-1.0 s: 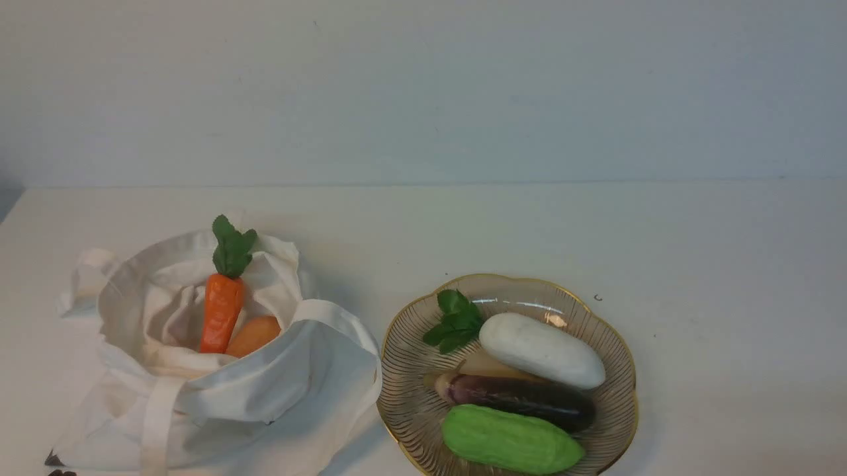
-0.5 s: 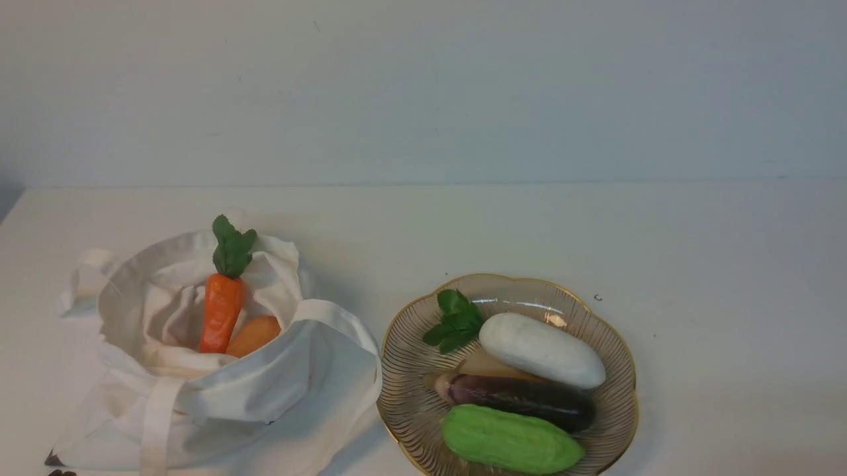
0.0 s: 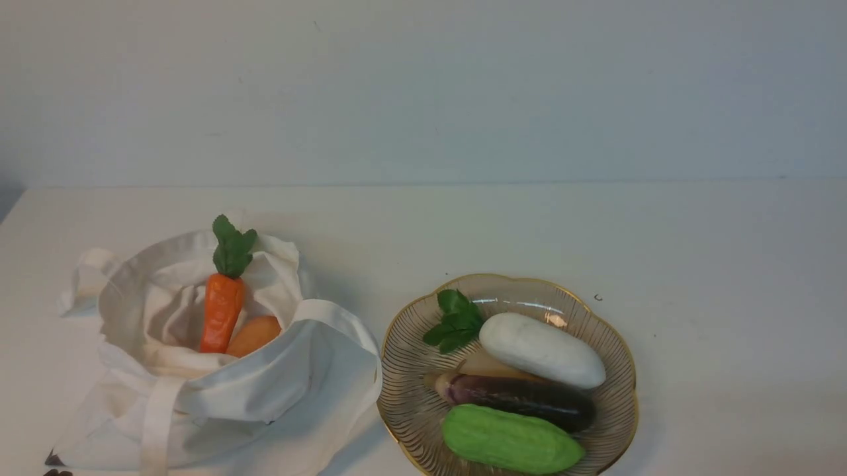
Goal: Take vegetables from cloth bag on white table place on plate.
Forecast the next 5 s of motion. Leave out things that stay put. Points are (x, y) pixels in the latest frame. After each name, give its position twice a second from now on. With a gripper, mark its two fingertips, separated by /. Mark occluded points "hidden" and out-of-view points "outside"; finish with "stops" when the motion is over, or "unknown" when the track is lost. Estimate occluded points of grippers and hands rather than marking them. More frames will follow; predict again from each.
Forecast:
orange carrot with green leaves: (224, 299) (224, 299) (224, 299) (224, 299) (224, 299) (224, 299) (212, 290) (199, 193) (394, 204) (446, 326) (444, 345)
robot's left gripper: outside (46, 435)/(46, 435) outside (51, 234)/(51, 234) (193, 277)/(193, 277) (205, 277)/(233, 285) (206, 287)/(236, 298) (193, 163)/(228, 173) (422, 178)/(454, 193) (449, 304)/(477, 317) (437, 292)/(480, 310)

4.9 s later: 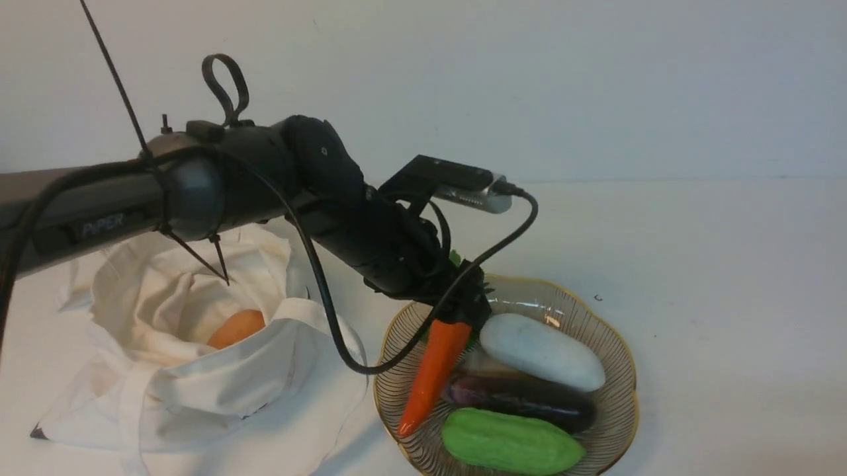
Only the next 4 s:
robot's left gripper: (439, 299)/(485, 319) (341, 126)/(342, 126) outside outside outside outside outside stops

